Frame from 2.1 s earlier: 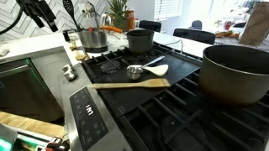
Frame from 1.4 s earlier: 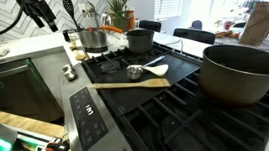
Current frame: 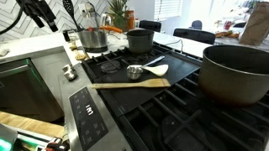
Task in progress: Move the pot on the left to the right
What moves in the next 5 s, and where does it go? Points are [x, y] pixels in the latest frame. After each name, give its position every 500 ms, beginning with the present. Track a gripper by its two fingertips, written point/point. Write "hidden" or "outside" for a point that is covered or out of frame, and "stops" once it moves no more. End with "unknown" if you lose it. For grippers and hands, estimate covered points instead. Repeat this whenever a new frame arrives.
gripper: [57, 32]/[44, 28] [57, 32]/[44, 28] [62, 27]/[50, 24] [77, 21]/[66, 17] [95, 18]/[87, 11] [113, 21]/[108, 14] [123, 29]/[120, 20] [131, 37]/[130, 28] [136, 41]/[136, 32] [138, 44]/[138, 38] [138, 45]/[138, 44]

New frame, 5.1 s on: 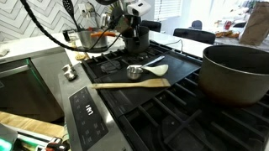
grey saucepan with orange handle: [133, 39] [134, 36] [134, 28] [136, 19] [141, 18] [146, 19] [140, 15] [136, 14] [146, 25] [166, 50] [180, 75]
gripper: [138, 45]/[138, 44] [138, 44]/[138, 44] [138, 34]/[138, 34] [138, 23]/[138, 22] [144, 23]/[144, 23] [148, 26]/[148, 26] [139, 20]/[139, 19] [136, 20]/[137, 19] [140, 30]/[141, 29] [157, 60]/[158, 59] [163, 91]/[163, 89]

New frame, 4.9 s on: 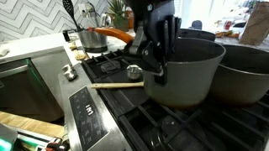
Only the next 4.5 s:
grey saucepan with orange handle: [176, 69] [190, 92] [194, 96] [197, 98] [200, 99] stops
gripper: [161, 82]/[162, 81] [171, 108]/[172, 107] [185, 120]/[185, 118] [186, 121]/[188, 116] [194, 122]/[202, 97] [178, 93]/[184, 64] [146, 49]/[143, 32] [110, 27]/[104, 19] [70, 22]/[63, 16] [60, 25]/[51, 17]

